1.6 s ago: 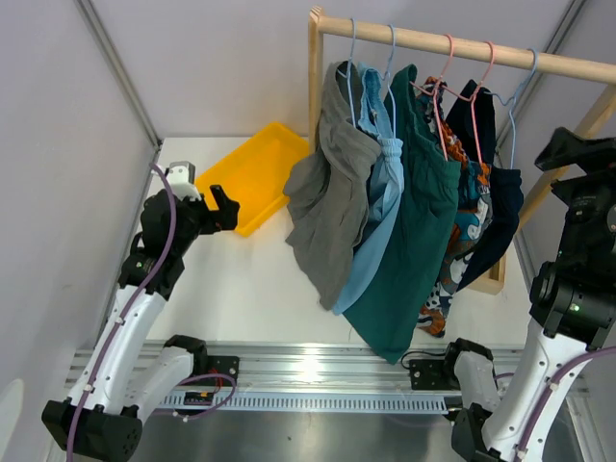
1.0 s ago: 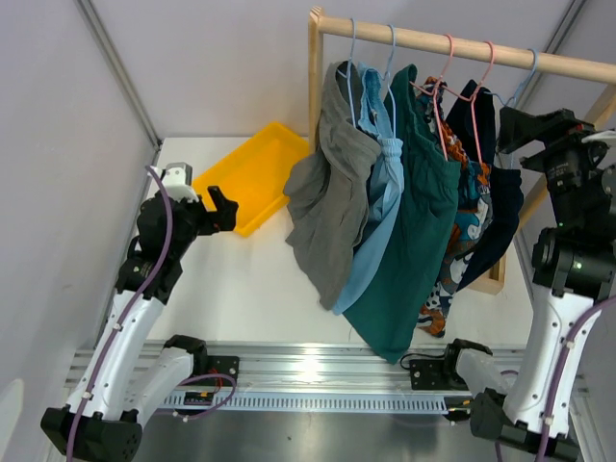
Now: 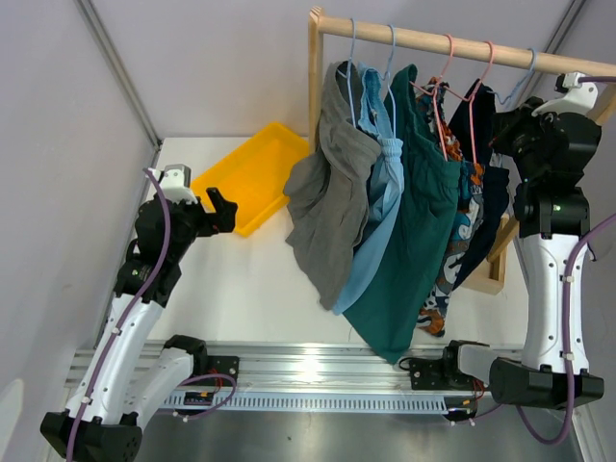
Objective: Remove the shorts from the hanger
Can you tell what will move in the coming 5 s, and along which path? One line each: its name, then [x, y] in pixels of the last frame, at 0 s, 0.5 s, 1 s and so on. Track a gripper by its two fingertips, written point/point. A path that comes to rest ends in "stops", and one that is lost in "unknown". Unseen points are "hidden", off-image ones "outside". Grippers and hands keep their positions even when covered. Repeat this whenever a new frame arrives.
navy shorts: [478, 188] [486, 210] [493, 232] [497, 245] [500, 246] [500, 255] [499, 246] [491, 257] [467, 289] [458, 279] [436, 309]
blue wire hanger: [500, 120] [521, 145] [541, 169] [540, 194] [545, 196] [545, 200] [543, 198] [536, 204] [519, 221] [518, 244] [523, 215]
robot's left gripper: [201, 207]/[235, 205] [233, 197]/[267, 207] [412, 270]/[424, 320] [493, 311]/[506, 367] [496, 301]/[515, 357] [470, 296]/[503, 345] [477, 276]/[498, 306] [471, 331]/[471, 331] [445, 379]/[445, 379] [477, 275]/[477, 275] [428, 342]/[428, 342]
robot's right gripper: [497, 117]/[497, 117] [523, 107]/[523, 107] [540, 158]/[540, 158] [532, 189]/[532, 189] [537, 190]/[537, 190] [538, 194]/[538, 194] [535, 192]/[535, 192] [530, 196]/[530, 196] [525, 196]/[525, 196] [518, 221]/[518, 221] [529, 203]/[529, 203]

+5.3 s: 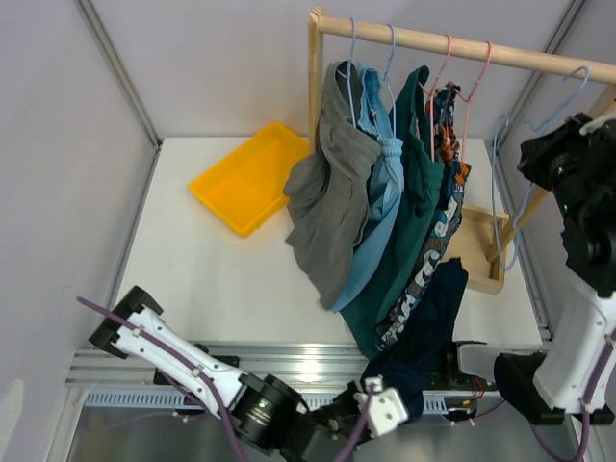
navy shorts: [422, 342] [415, 342] [401, 336] [334, 302] [263, 170] [256, 105] [262, 178] [261, 184] stops
orange and teal patterned shorts: [433, 217] [437, 215] [440, 212] [439, 203] [450, 210] [456, 214] stops
dark green shorts: [397, 221] [399, 219] [405, 212] [412, 190] [411, 209] [410, 218] stops
blue wire hanger: [523, 168] [529, 131] [525, 125] [547, 125] [548, 125] [541, 123] [540, 125] [538, 128] [534, 129] stops
pink wire hanger: [465, 113] [467, 108] [468, 106] [468, 106] [468, 106] [468, 106] [468, 106] [468, 106] [468, 106] [469, 106] [487, 110]
robot's left gripper: [389, 401]/[389, 401] [354, 389]/[354, 389] [338, 363]/[338, 363] [264, 236]/[264, 236] [222, 94]/[222, 94] [216, 34]/[216, 34] [234, 111]/[235, 111] [222, 135]/[254, 129] [215, 186]/[251, 183] [207, 237]/[243, 238] [207, 237]/[242, 239]
robot's right gripper: [531, 144]/[531, 144] [540, 95]/[540, 95] [530, 115]/[531, 117] [534, 145]/[573, 174] [531, 188]/[570, 218] [513, 201]/[553, 226] [520, 202]/[561, 228] [496, 191]/[537, 207] [483, 124]/[522, 139] [472, 112]/[492, 121] [481, 115]/[481, 115]

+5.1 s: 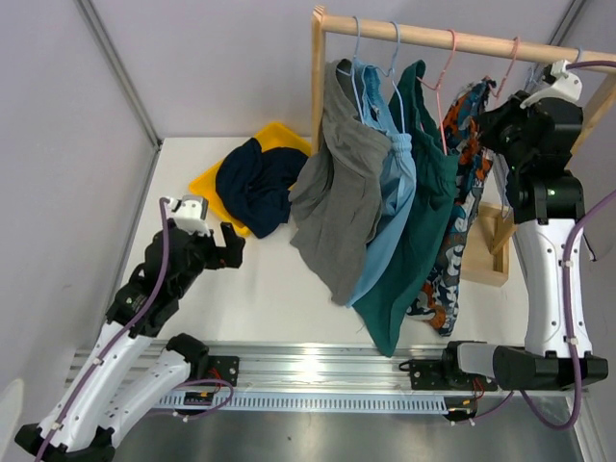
orange and teal patterned shorts: [456, 212] [473, 221] [472, 233] [472, 236] [468, 241] [449, 261] [458, 257] [437, 282] [412, 304] [380, 320] [258, 244]
dark green shorts: [407, 218] [406, 223] [406, 223] [404, 223] [401, 223] [399, 223] [407, 220] [411, 201] [395, 216] [393, 202] [390, 210]
light blue shorts: [380, 186] [379, 190] [379, 190] [379, 190] [379, 190] [379, 190] [379, 190] [379, 190] [375, 190] [375, 186] [374, 169]
blue wire hanger: [529, 130] [546, 144] [545, 139] [540, 137] [540, 133] [532, 135] [541, 133] [535, 138] [539, 137] [543, 137] [532, 139]
pink wire hanger: [491, 111] [540, 134] [524, 150] [519, 158] [516, 162] [507, 193] [511, 201] [515, 236] [502, 130] [501, 139] [498, 135]
pink wire hanger: [435, 97] [433, 110] stops
robot's left gripper: [208, 236]/[243, 239] [322, 223]/[347, 254] [449, 269]/[469, 312] [469, 277]/[481, 299] [446, 320]/[446, 320] [428, 387]/[428, 387] [447, 352]/[447, 352] [417, 276]/[417, 276] [359, 396]/[359, 396] [324, 343]/[324, 343] [192, 154]/[192, 154]
robot's right gripper: [486, 116]/[486, 116] [526, 138]/[526, 138] [505, 158]/[505, 158] [505, 162]/[505, 162] [502, 164]/[502, 164] [502, 175]/[502, 175] [502, 184]/[502, 184] [512, 215]/[512, 215] [499, 115]/[499, 116] [494, 133]/[494, 133] [482, 155]/[514, 177]

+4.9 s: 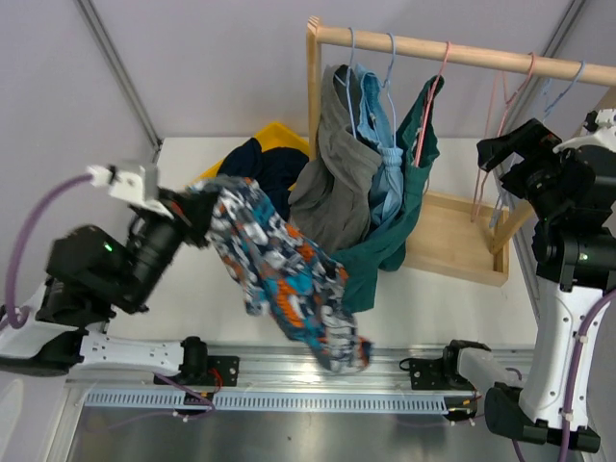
orange and teal patterned shorts: [284, 269] [174, 160] [237, 164] [245, 177] stops
dark green shorts: [390, 207] [390, 219] [399, 219] [399, 219] [398, 219] [398, 219] [400, 219] [416, 224] [420, 238] stops
light blue shorts: [373, 164] [375, 187] stops
blue wire hanger: [529, 140] [539, 137] [542, 140] [540, 136] [539, 135] [540, 136] [538, 137] [533, 139] stops
pink wire hanger: [429, 108] [429, 108] [430, 108] [430, 108] [430, 108] [430, 108] [439, 110] [468, 127] [470, 145] [465, 152] [468, 149]
robot's left gripper: [219, 186]/[219, 186] [176, 38]/[176, 38] [234, 73]/[234, 73] [233, 127]/[264, 124] [211, 185]/[247, 184] [197, 235]/[233, 235] [198, 235]/[234, 234] [321, 206]/[353, 232] [428, 254]/[450, 296] [440, 260]/[463, 306] [452, 279]/[462, 294]
robot's right gripper: [483, 144]/[516, 166] [474, 183]/[506, 202] [461, 206]/[493, 224] [472, 190]/[505, 209] [454, 123]/[484, 140] [416, 111]/[442, 123] [423, 117]/[423, 117] [453, 121]/[453, 121] [448, 149]/[448, 149] [443, 159]/[444, 159] [448, 153]/[448, 153]

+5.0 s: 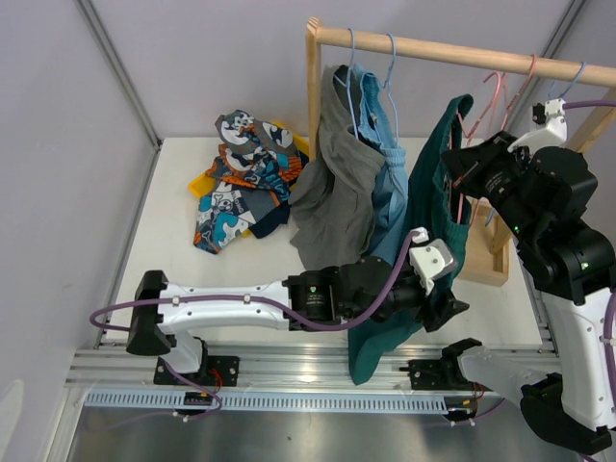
dark green shorts: [420, 243] [422, 241] [406, 255] [399, 270] [386, 286] [360, 314] [288, 275] [241, 190] [235, 167] [242, 180] [243, 180]
light blue shorts: [375, 191] [375, 191] [375, 191] [372, 188] [366, 183] [366, 181] [363, 176] [364, 185] [369, 191] stops
pink wire hanger: [468, 149] [473, 152] [459, 192] [498, 231] [479, 172] [472, 135] [467, 131] stops
robot's left gripper: [449, 274]/[467, 304] [445, 293]/[445, 293] [415, 341]/[415, 341] [412, 215]/[412, 215] [367, 327]/[367, 327] [324, 362]/[324, 362] [246, 205]/[246, 205] [209, 58]/[209, 58] [251, 97]/[252, 97] [234, 127]/[266, 122] [211, 188]/[247, 190]
robot's right gripper: [447, 153]/[447, 153] [451, 153]/[452, 153] [445, 174]/[445, 174] [486, 216]/[487, 216] [462, 156]/[462, 156] [464, 106]/[464, 106] [447, 125]/[466, 135] [463, 162]/[498, 178] [462, 189]/[497, 204] [458, 143]/[490, 146] [378, 107]/[409, 113]

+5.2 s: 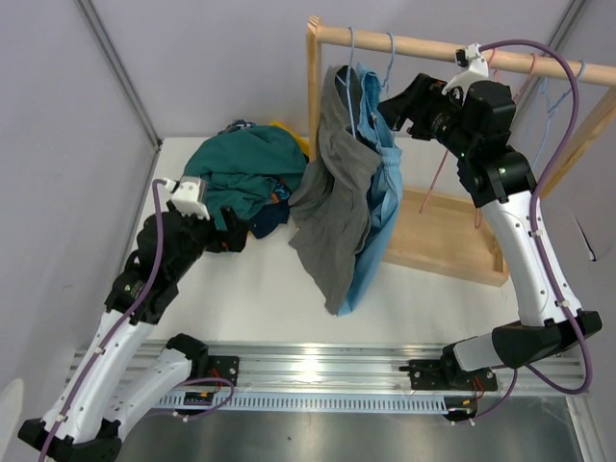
light blue shorts: [371, 191] [377, 190] [383, 197] [395, 212] [397, 214] [404, 233] [404, 258] [394, 276] [384, 294] [356, 317] [322, 292]
pink wire hanger: [459, 133] [460, 133] [463, 134] [466, 138] [469, 138] stops
blue wire hanger: [383, 94] [386, 95] [401, 111] [426, 143] [427, 148] [430, 159] [447, 183] [490, 195] [474, 150] [439, 121] [439, 133]
robot's left gripper: [215, 217]/[249, 221] [216, 227]/[250, 232] [290, 210]/[322, 234] [391, 253]/[415, 292] [417, 264]/[424, 273] [425, 310]/[425, 310] [428, 353]/[428, 353] [409, 228]/[409, 228] [382, 361]/[382, 361] [332, 326]/[332, 326] [243, 162]/[243, 162]
robot's right gripper: [381, 106]/[407, 111] [389, 107]/[389, 107] [406, 118]/[406, 118] [427, 153]/[427, 153] [429, 158]/[429, 158] [435, 160]/[435, 160] [445, 161]/[445, 161] [527, 194]/[527, 194] [458, 115]/[458, 115] [456, 98]/[456, 98] [444, 125]/[456, 130]

